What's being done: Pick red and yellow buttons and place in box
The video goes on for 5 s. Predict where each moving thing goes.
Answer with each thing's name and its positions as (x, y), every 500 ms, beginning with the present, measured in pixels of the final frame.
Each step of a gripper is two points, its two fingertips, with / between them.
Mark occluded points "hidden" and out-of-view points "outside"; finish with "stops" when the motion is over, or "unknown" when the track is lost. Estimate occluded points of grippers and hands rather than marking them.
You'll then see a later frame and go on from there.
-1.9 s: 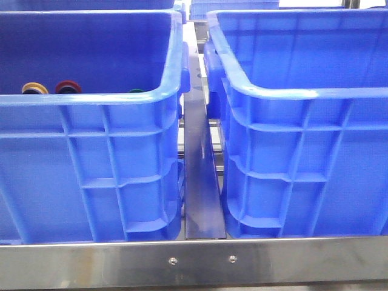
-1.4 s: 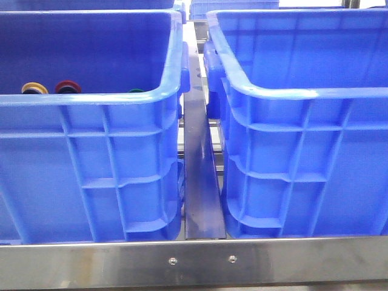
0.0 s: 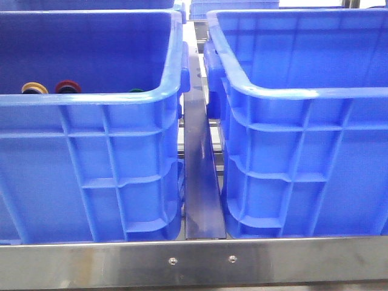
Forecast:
red push button: (68, 91) (68, 91) (68, 91) (68, 91) (68, 91) (68, 91) (66, 88) (59, 75) (68, 21) hidden hidden
left gripper: outside outside outside (46, 97)/(98, 93) (45, 100)/(96, 96) (44, 104)/(92, 101) (45, 105)/(87, 102) (50, 91)/(75, 88) (50, 23)/(86, 29) outside outside

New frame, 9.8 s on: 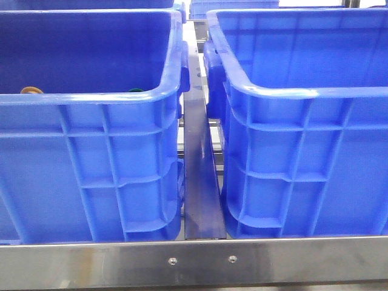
red push button: hidden hidden hidden hidden (338, 27) (328, 52) (317, 76) hidden hidden (316, 82) (316, 82)
right gripper: outside outside outside outside outside outside (298, 82)/(324, 80) (299, 87)/(330, 87) (306, 62)/(347, 64) (316, 18)/(366, 21) outside

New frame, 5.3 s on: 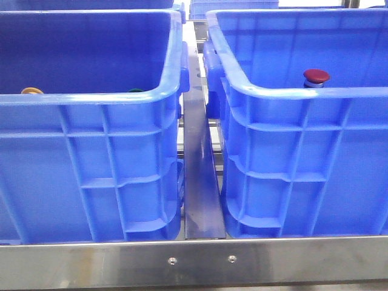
yellow push button: (31, 95) (31, 95) (31, 95) (31, 95) (31, 95) (31, 95) (22, 77) hidden hidden hidden hidden
left gripper: outside outside outside outside (0, 106)/(33, 101) (2, 112)/(27, 110) (1, 96)/(21, 95) outside outside outside outside

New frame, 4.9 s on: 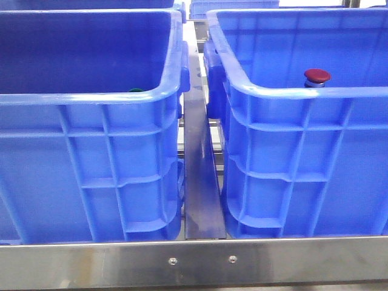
yellow push button: hidden hidden hidden hidden hidden hidden (185, 1) (193, 2) hidden hidden hidden

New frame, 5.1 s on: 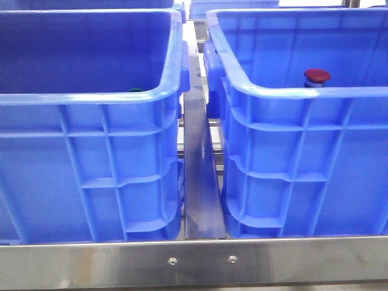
right gripper: outside (375, 66)/(387, 69) (366, 81)/(387, 82) (364, 83)/(387, 85) (360, 73)/(387, 75) (373, 29)/(387, 30) outside outside outside outside outside

